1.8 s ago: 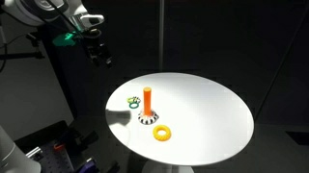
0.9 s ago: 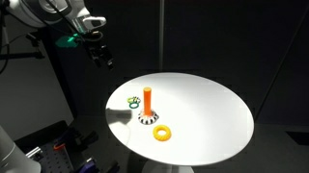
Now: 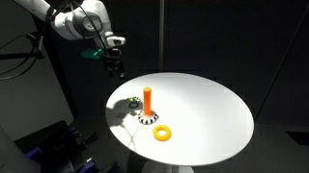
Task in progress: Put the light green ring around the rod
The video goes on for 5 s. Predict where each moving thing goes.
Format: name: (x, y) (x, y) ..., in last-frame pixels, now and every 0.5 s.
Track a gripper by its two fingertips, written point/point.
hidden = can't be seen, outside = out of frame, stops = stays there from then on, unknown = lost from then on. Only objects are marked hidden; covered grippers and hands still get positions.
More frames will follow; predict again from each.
gripper: (122, 81)/(113, 78) (124, 88)/(115, 85) (125, 88)/(116, 85) (130, 92)/(121, 88) (136, 95)/(126, 91) (139, 97)/(129, 93) (141, 100)/(131, 95) (143, 100)/(133, 96) (143, 102)/(133, 97) (141, 102)/(131, 97) (137, 101)/(134, 99)

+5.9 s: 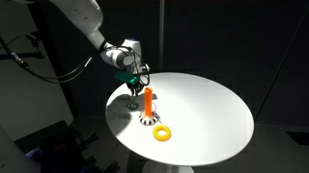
gripper: (137, 96)/(134, 95) (138, 99)/(129, 95) (139, 100)/(129, 95) (141, 101)/(131, 97) (141, 102)/(131, 98) (139, 102)/(134, 100) (137, 100)/(137, 100) (139, 100)/(135, 99) (141, 101)/(131, 98) stops

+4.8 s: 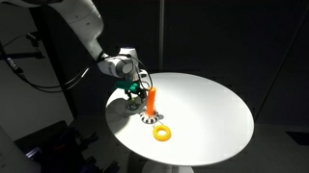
light green ring: (132, 101) (132, 101) (132, 101) (133, 101) (135, 99) (136, 93) (137, 86) (139, 82) (141, 80) (145, 83) (146, 86)
gripper: (143, 103)/(132, 100) (143, 103)/(132, 100) (143, 104)/(134, 102) (139, 102)/(136, 102) (141, 101)/(139, 101) (141, 95)/(139, 94) (142, 88)/(140, 87) (145, 84)/(142, 83) (147, 82)/(145, 82) (151, 84)/(149, 84) (153, 89)/(151, 88)

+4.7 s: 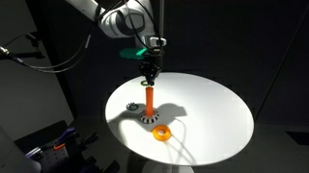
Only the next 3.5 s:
light green ring: (146, 84) (146, 88) (146, 89) (147, 91) (150, 108) (151, 112) stops
gripper: (152, 86)/(150, 85) (153, 91)/(151, 90) (153, 92)/(150, 91) (153, 93)/(150, 92) (156, 95)/(147, 91) (156, 93)/(144, 88) (151, 86)/(138, 82) (145, 82)/(132, 79)

